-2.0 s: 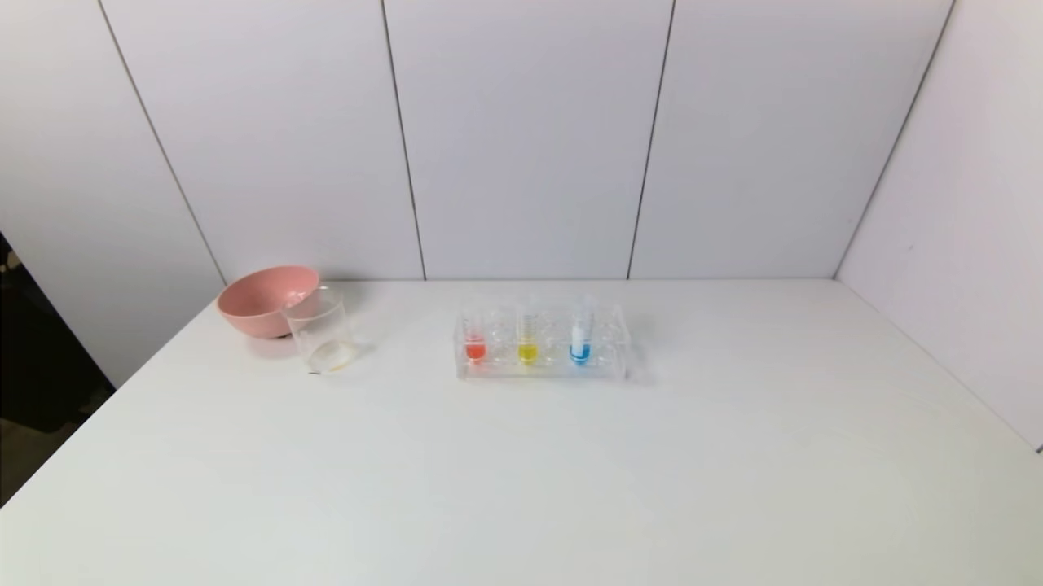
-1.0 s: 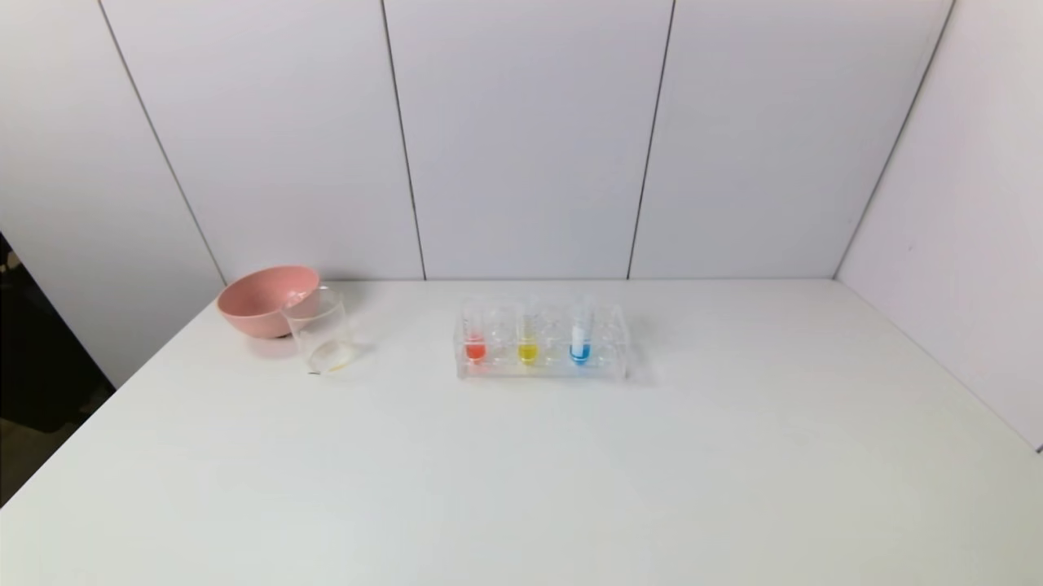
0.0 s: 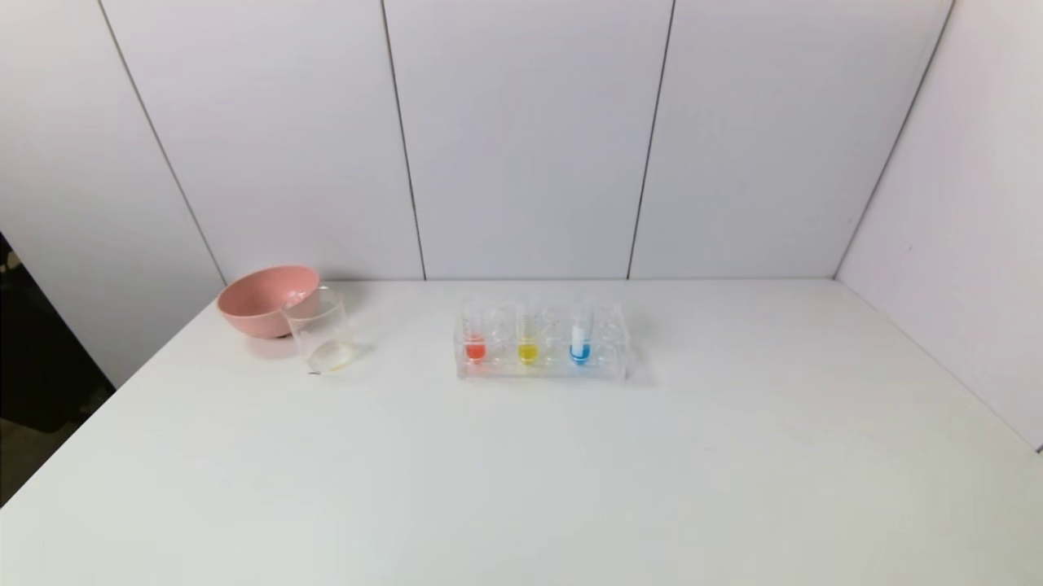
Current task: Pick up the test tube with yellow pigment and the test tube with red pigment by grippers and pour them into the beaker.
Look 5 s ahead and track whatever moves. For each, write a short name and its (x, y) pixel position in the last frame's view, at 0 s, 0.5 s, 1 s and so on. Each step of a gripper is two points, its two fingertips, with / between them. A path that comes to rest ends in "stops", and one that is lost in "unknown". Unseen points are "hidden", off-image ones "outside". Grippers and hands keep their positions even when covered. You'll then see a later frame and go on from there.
robot's left gripper: outside outside/(61, 426) (141, 288)/(230, 296) (292, 252)/(373, 256) (375, 277)/(456, 276) (418, 298)/(494, 296) (425, 312)/(496, 310) (421, 313)/(492, 311) (427, 315)/(481, 313) (447, 314)/(463, 314) (445, 312)/(461, 312)

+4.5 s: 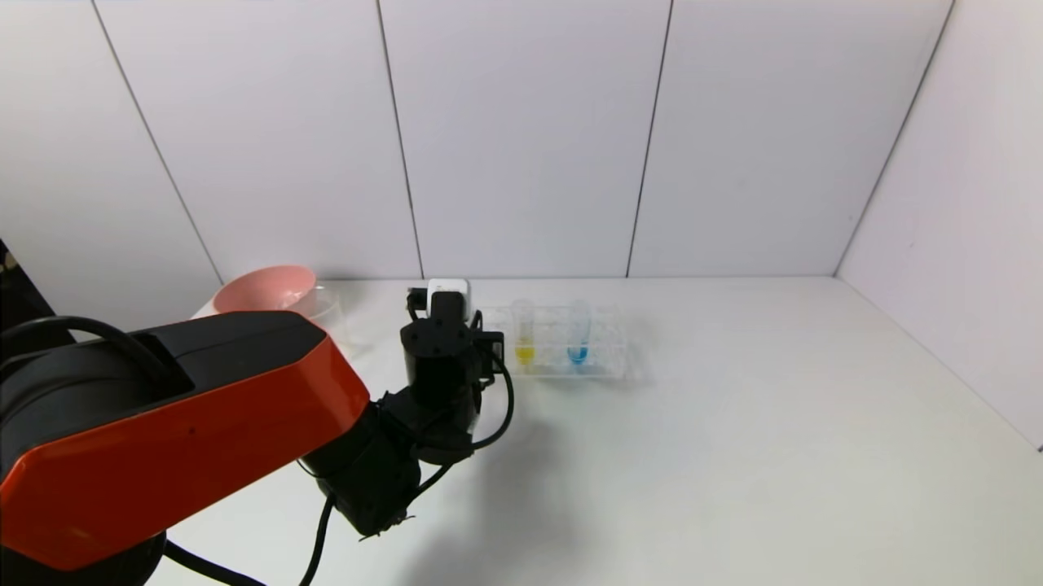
test tube with red pigment: hidden hidden hidden hidden hidden (396, 257) (375, 254) (335, 249) (296, 244) (253, 249) (215, 260)
robot's left gripper: (447, 314)/(462, 314) (445, 312)/(460, 312) (441, 296)/(457, 296) (439, 282)/(457, 282) (436, 264)/(455, 264) (412, 238)/(433, 238) (356, 211)/(377, 212) (320, 216)/(339, 217) (282, 221)/(301, 221) (235, 219)/(254, 219) (203, 234)/(221, 234)

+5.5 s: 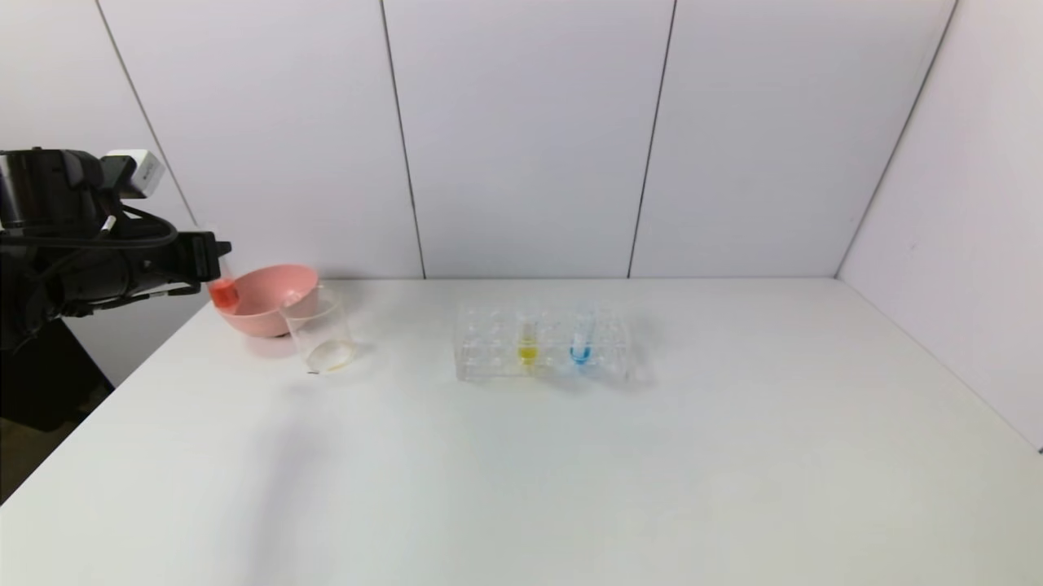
test tube with red pigment: (215, 269) (212, 273) (208, 280) (194, 301) (204, 298) (221, 300) (233, 305) (237, 304) (228, 299) (229, 294) (224, 291)
robot's left gripper: (203, 246)/(221, 245) (202, 249)/(219, 250) (198, 252)/(213, 254) (194, 275)/(208, 280) (205, 275)/(216, 283) (227, 281)/(234, 291) (246, 281)/(252, 292) (247, 284)/(252, 295) (239, 280)/(244, 292) stops

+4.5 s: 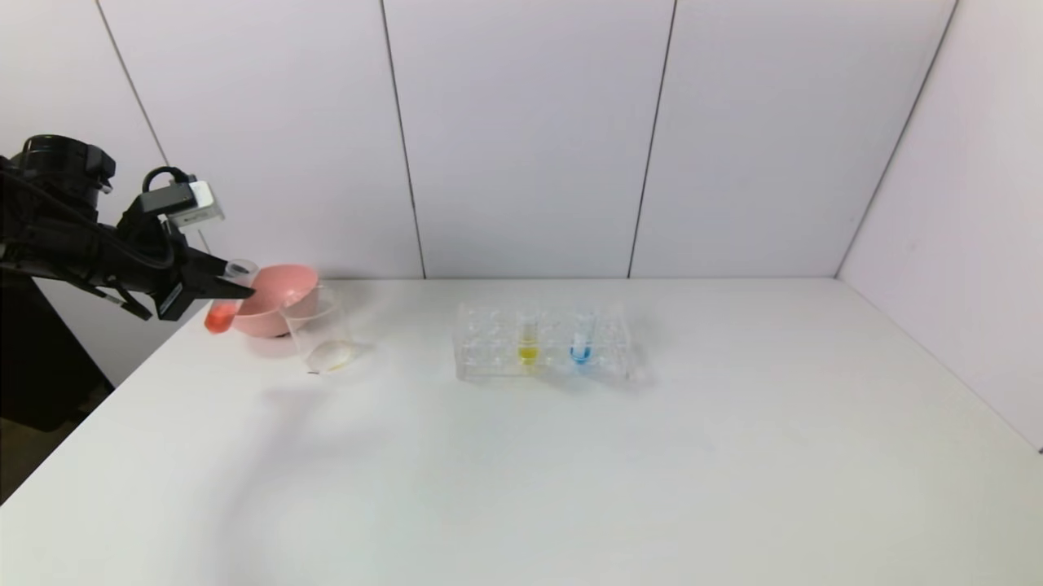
test tube with red pigment: (230, 295) (225, 291) (219, 288) (220, 285) (238, 285) (238, 283) (242, 281) (246, 280) (249, 281) stops
robot's left gripper: (241, 276)/(246, 288) (238, 275)/(242, 288) (233, 270)/(235, 284) (234, 271)/(235, 286) (255, 272)/(255, 287) (256, 272)/(255, 286) (260, 271)/(258, 287) stops

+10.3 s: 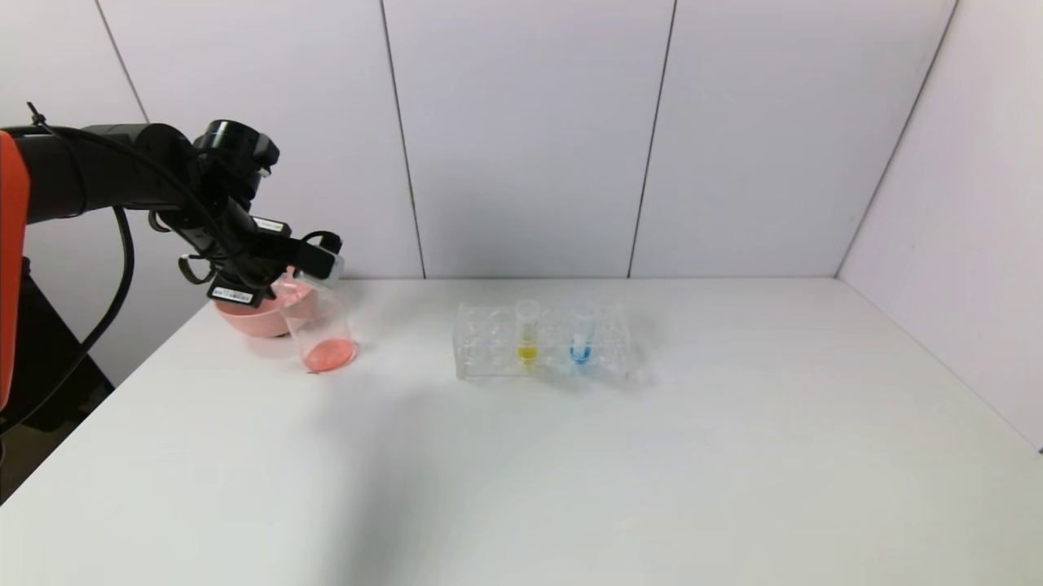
test tube with red pigment: (269, 285) (270, 285) (269, 283) (268, 282) (267, 280) (275, 263) (281, 246) (274, 220) (267, 203) (263, 245) (255, 262)
robot's left gripper: (278, 277)/(273, 291) (280, 277)/(274, 291) (282, 274)/(276, 288) (282, 274)/(276, 288) (277, 270)/(271, 285) (285, 254)/(285, 269) (306, 219)/(314, 231) (290, 160)/(304, 166) (253, 176)/(268, 175) (245, 225)/(259, 223) (241, 247)/(255, 244)

